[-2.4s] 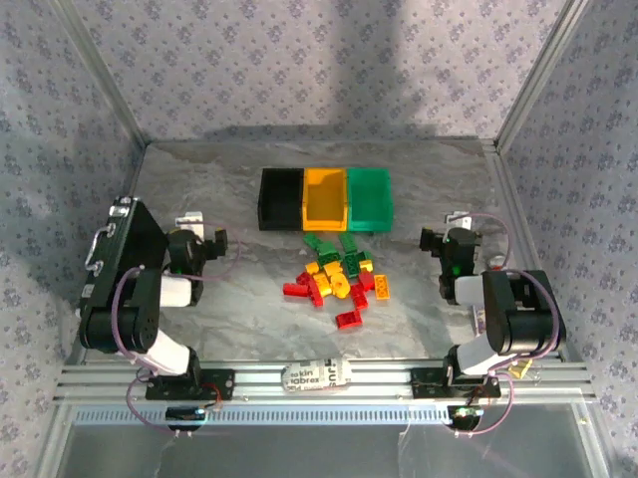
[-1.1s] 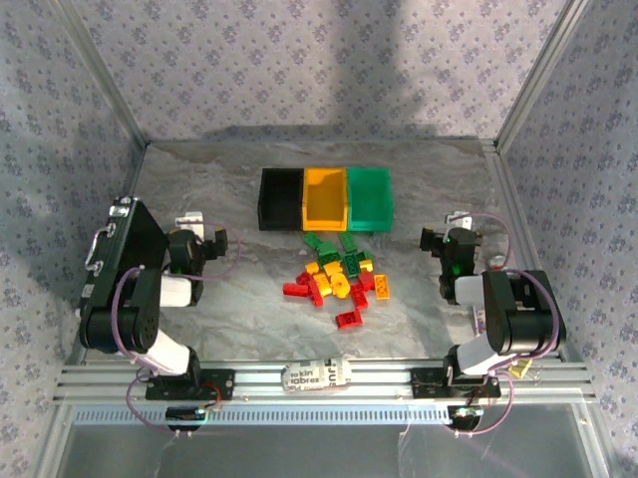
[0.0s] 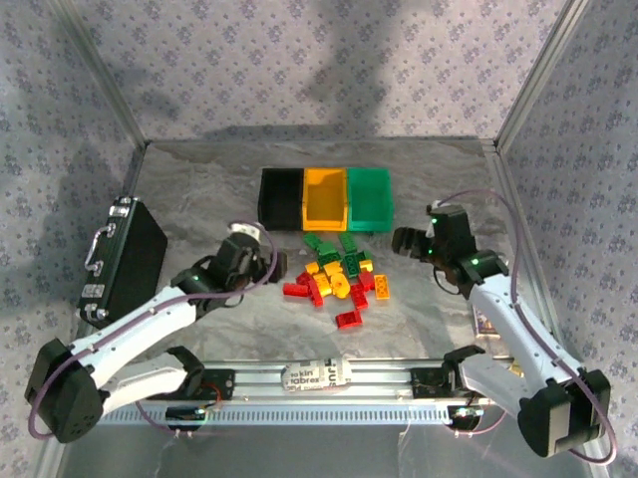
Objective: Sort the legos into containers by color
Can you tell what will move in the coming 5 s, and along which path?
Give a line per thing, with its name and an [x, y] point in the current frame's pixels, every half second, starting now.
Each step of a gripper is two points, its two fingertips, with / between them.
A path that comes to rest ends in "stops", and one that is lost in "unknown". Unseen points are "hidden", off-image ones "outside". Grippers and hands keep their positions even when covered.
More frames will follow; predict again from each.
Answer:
long red lego brick: [295, 290] [295, 290] [295, 290] hidden hidden hidden hidden hidden hidden [285, 211] [285, 211]
long red lego brick: [315, 293] [315, 293] [316, 293] [319, 289] [322, 285] [322, 282] stops
robot's left gripper: [246, 255]/[279, 257] [267, 298]/[296, 302] [278, 297]/[306, 300] [283, 295]/[312, 299] [287, 292]/[313, 295] [290, 284]/[313, 288] [287, 286]/[312, 290] [288, 288]/[309, 292] [266, 226]/[288, 227] [265, 200]/[288, 199] [255, 206]/[286, 204]
robot's right gripper: [400, 237]/[430, 243] [383, 276]/[411, 278] [384, 276]/[412, 279] [384, 278]/[412, 280] [386, 279]/[414, 282] [388, 281]/[415, 284] [389, 281]/[415, 285] [391, 282]/[418, 286] [392, 280]/[418, 285] [390, 282]/[415, 287] [384, 287]/[409, 290]

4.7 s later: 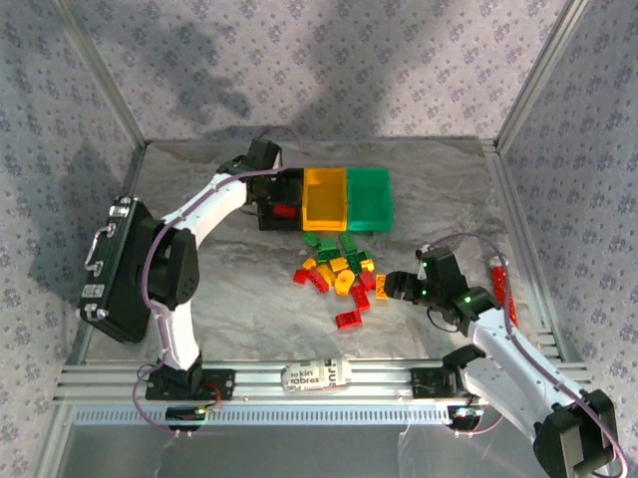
small red lego brick: [301, 276] [301, 276] hidden hidden hidden hidden hidden hidden [270, 215] stops
robot's left gripper: [261, 197]/[294, 196] [255, 220]/[285, 219] [277, 271]/[302, 276] [285, 284]/[307, 290] [293, 277]/[308, 281] [287, 256]/[298, 259] [280, 216]/[290, 217] [272, 202]/[302, 208] [293, 267]/[319, 273] [306, 275]/[325, 271] [312, 271]/[328, 267]
robot's right gripper: [389, 283]/[414, 287] [376, 288]/[401, 288] [373, 287]/[398, 285] [376, 286]/[401, 285] [378, 291]/[403, 290] [378, 290]/[402, 289] [378, 291]/[403, 290] [379, 290]/[403, 290] [380, 291]/[404, 292] stops

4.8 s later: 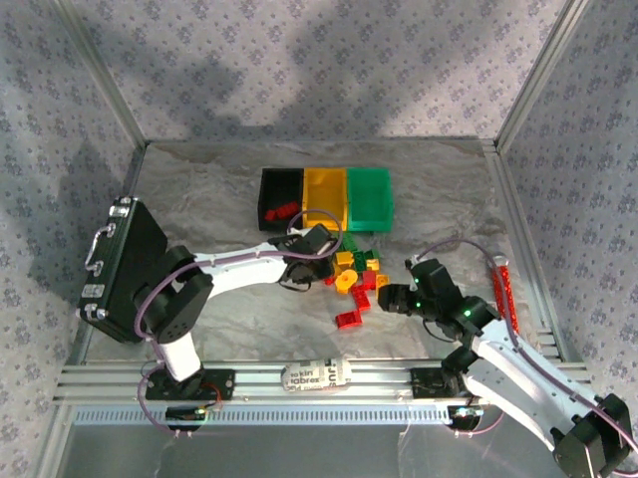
long red lego brick: [326, 274] [326, 273] [325, 275] [326, 277] [327, 278] [329, 279] [311, 257] [286, 214] [273, 195] [274, 202] [274, 203]
robot's left gripper: [310, 273]/[326, 269] [316, 268]/[332, 263] [314, 272]/[326, 269] [313, 275]/[326, 273] [314, 277]/[330, 275] [322, 276]/[330, 275] [314, 270]/[321, 270] [268, 202]/[275, 201] [259, 187]/[286, 184] [294, 224]/[324, 230] [328, 296]/[349, 315]

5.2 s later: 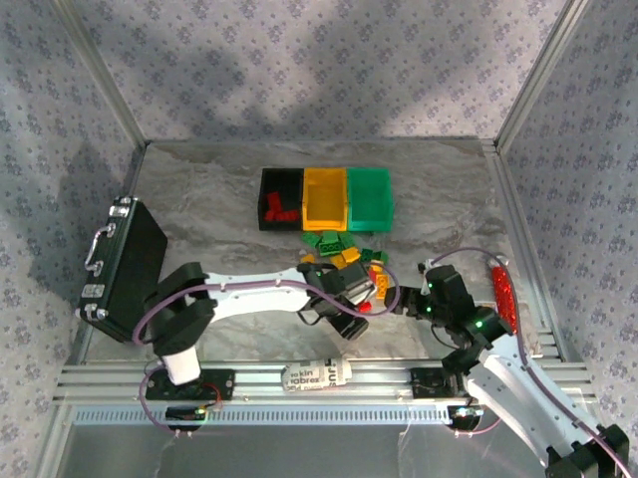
robot's left gripper: [337, 307]/[356, 328] [340, 311]/[357, 333] [343, 317]/[350, 327] [321, 290]/[330, 297] [263, 231]/[274, 231] [271, 195]/[289, 193] [272, 199]/[303, 198] [303, 240]/[336, 248] [331, 285]/[363, 286] [343, 295]/[367, 293] [348, 299]/[369, 297]
robot's right gripper: [389, 295]/[416, 298] [390, 295]/[417, 298] [391, 295]/[417, 298] [392, 295]/[418, 298] [393, 295]/[419, 299] [393, 295]/[419, 299] [393, 297]/[419, 301] [398, 297]/[425, 303] [407, 295]/[434, 304] stops

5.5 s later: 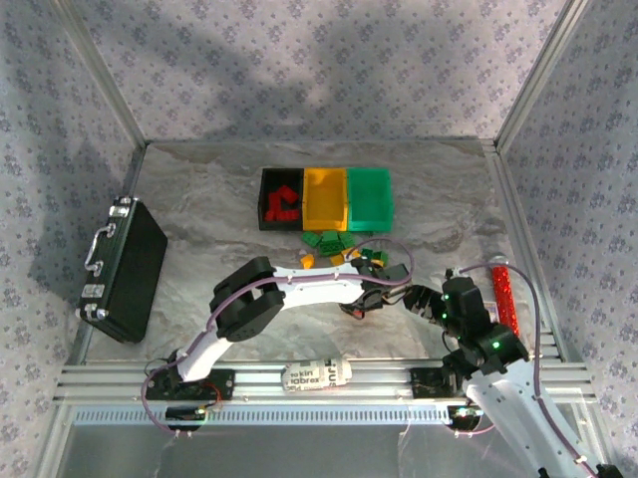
long red lego brick: [360, 305] hidden hidden [271, 210] [280, 200] [286, 208] hidden [286, 208] stops
robot's left gripper: [349, 300]/[359, 299] [337, 282]/[347, 282] [283, 243]/[294, 242] [258, 207]/[267, 204] [274, 188]/[283, 186] [277, 185]/[307, 183] [331, 248]/[352, 258] [364, 271]/[384, 279] [359, 273]/[379, 281] [362, 272]/[380, 279] [357, 274]/[375, 281]

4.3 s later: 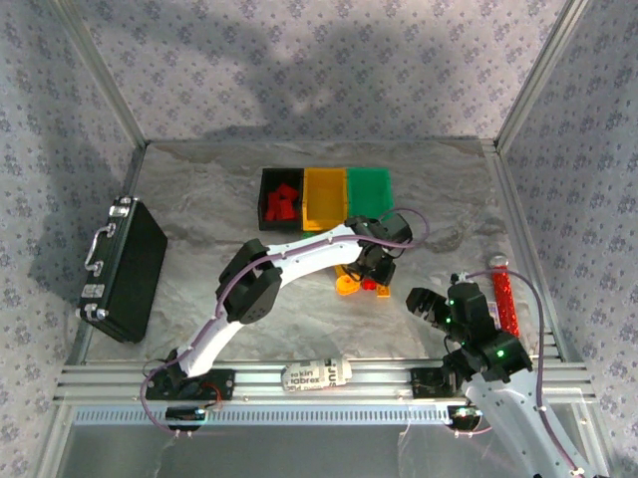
square red lego brick: [369, 280] [368, 280] hidden hidden hidden hidden hidden [275, 204] [275, 198] stops
oval yellow lego piece: [348, 284] [348, 284] [343, 288] [339, 292] stops
robot's left gripper: [362, 272]/[381, 279] [360, 272]/[377, 279] [354, 277]/[371, 284] [351, 281]/[361, 285] [341, 265]/[351, 268] [291, 217]/[302, 218] [268, 208]/[278, 206] [257, 197]/[287, 194] [259, 242]/[290, 243] [257, 282]/[287, 284] [259, 303]/[289, 304]
robot's right gripper: [413, 295]/[437, 307] [413, 295]/[438, 307] [413, 295]/[438, 307] [413, 295]/[438, 307] [414, 295]/[438, 307] [414, 295]/[438, 307] [414, 295]/[439, 307] [414, 295]/[438, 307] [409, 297]/[434, 309] [399, 296]/[425, 304] [386, 291]/[409, 296]

